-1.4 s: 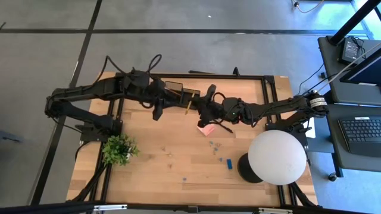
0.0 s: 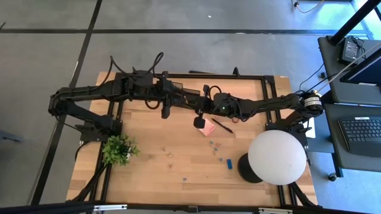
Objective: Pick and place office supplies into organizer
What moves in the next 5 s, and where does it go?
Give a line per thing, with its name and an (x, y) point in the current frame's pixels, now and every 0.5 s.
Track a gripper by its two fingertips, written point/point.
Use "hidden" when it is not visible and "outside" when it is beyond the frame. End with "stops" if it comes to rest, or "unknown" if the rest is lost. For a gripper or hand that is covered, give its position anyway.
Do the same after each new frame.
yellow pencil: (187, 102) (186, 102) (186, 102) (185, 100) (182, 95) (178, 80) (173, 78) (171, 80) (169, 85) (169, 87) (171, 90)
robot's left gripper: (186, 93)/(186, 99) (187, 96)/(187, 100) (188, 98)/(188, 98) (188, 98)/(188, 99) (180, 86)/(180, 87) (174, 67)/(174, 68) (170, 68)/(170, 69) (166, 70)/(166, 70) (163, 75)/(163, 76) (162, 77)/(163, 77) (162, 73)/(163, 74)
robot's right gripper: (185, 104)/(185, 102) (185, 104)/(185, 102) (185, 104)/(185, 102) (184, 106)/(186, 100) (189, 113)/(192, 101) (189, 113)/(193, 102) stops

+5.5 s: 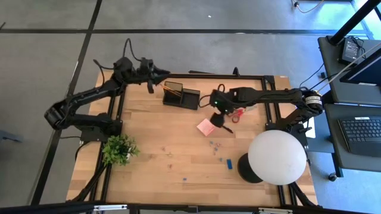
black pen: (223, 125) (223, 125) (223, 125) (223, 125) (223, 125) (223, 125) (221, 123) (212, 110) (197, 91) (188, 81) (185, 79)
robot's left gripper: (170, 73)/(170, 76) (176, 84)/(176, 87) (178, 87)/(177, 90) (179, 89)/(178, 92) (179, 89)/(178, 92) (179, 89)/(178, 92) (179, 89)/(178, 92) (173, 81)/(174, 85) (174, 78)/(175, 81) (177, 85)/(177, 87) (178, 87)/(178, 87)
robot's right gripper: (215, 118)/(221, 109) (230, 130)/(236, 121) (228, 134)/(232, 126) (229, 134)/(232, 128) (230, 133)/(232, 129) (231, 132)/(232, 130) (230, 130)/(231, 128) (222, 115)/(223, 113) (198, 97)/(198, 96) (193, 93)/(194, 92) (189, 93)/(190, 93)

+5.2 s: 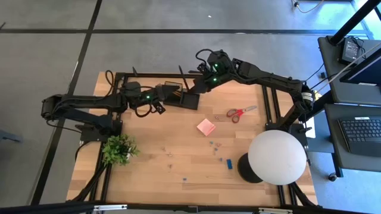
black pen: (184, 79) (184, 79) (182, 78) (179, 81) (179, 81) (179, 81) (168, 80) (170, 74) (165, 72) (168, 76) (171, 79)
robot's left gripper: (180, 87)/(179, 87) (184, 86)/(184, 86) (184, 86)/(184, 86) (184, 85)/(184, 85) (183, 84)/(183, 84) (183, 84)/(183, 84) (175, 73)/(176, 74) (173, 71)/(173, 72) (165, 71)/(165, 72) (170, 74)/(170, 74) (172, 77)/(173, 77)
robot's right gripper: (188, 92)/(189, 92) (187, 92)/(188, 92) (186, 92)/(186, 92) (183, 95)/(183, 95) (183, 95)/(183, 94) (182, 95)/(184, 95) (190, 91)/(193, 87) (197, 94)/(201, 86) (198, 100)/(202, 91) (204, 101)/(208, 93) (204, 101)/(208, 93)

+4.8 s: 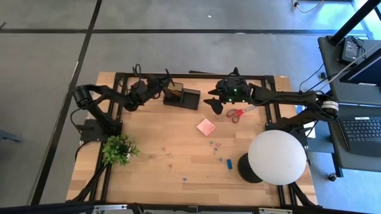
robot's right gripper: (204, 101)/(208, 93) (204, 101)/(208, 93) (203, 100)/(207, 92) (193, 92)/(198, 85) (178, 77)/(183, 67) (169, 82)/(171, 71) (168, 80)/(170, 71) (169, 80)/(171, 73) (169, 79)/(170, 74) stops

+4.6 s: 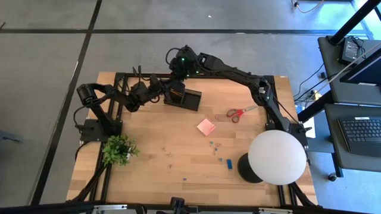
black pen: (173, 81) hidden hidden hidden hidden hidden hidden (173, 90) stops
robot's left gripper: (176, 79)/(176, 80) (176, 80)/(177, 82) (175, 79)/(178, 84) (162, 86)/(165, 90) (159, 87)/(160, 93) stops
robot's right gripper: (169, 78)/(170, 76) (170, 77)/(170, 76) (170, 76)/(171, 75) (170, 76)/(171, 75) (171, 75)/(171, 74) (171, 80)/(171, 78) (172, 84)/(173, 83) (172, 85)/(173, 82) (178, 83)/(178, 80) (204, 85)/(204, 82) (221, 95)/(222, 92)

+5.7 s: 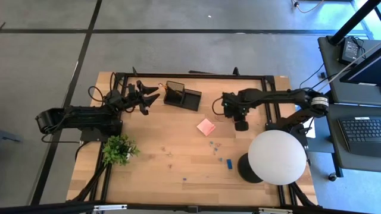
red-handled scissors: hidden hidden hidden hidden hidden hidden hidden (211, 82) (203, 94) (193, 106) (189, 108)
robot's left gripper: (159, 89)/(160, 94) (158, 87)/(159, 92) (158, 87)/(160, 92) (159, 88)/(160, 93) (159, 88)/(160, 93) (159, 88)/(160, 93) (159, 88)/(160, 93) (159, 88)/(160, 93) (162, 86)/(163, 92) (170, 91)/(168, 97) (180, 95)/(178, 102)
robot's right gripper: (236, 120)/(236, 117) (237, 119)/(236, 114) (236, 119)/(232, 112) (235, 120)/(231, 113) (237, 122)/(232, 115) (236, 121)/(233, 118) (235, 120)/(233, 118) (213, 96)/(213, 93) (194, 89)/(193, 85) (189, 105)/(186, 103) (187, 105)/(185, 103)

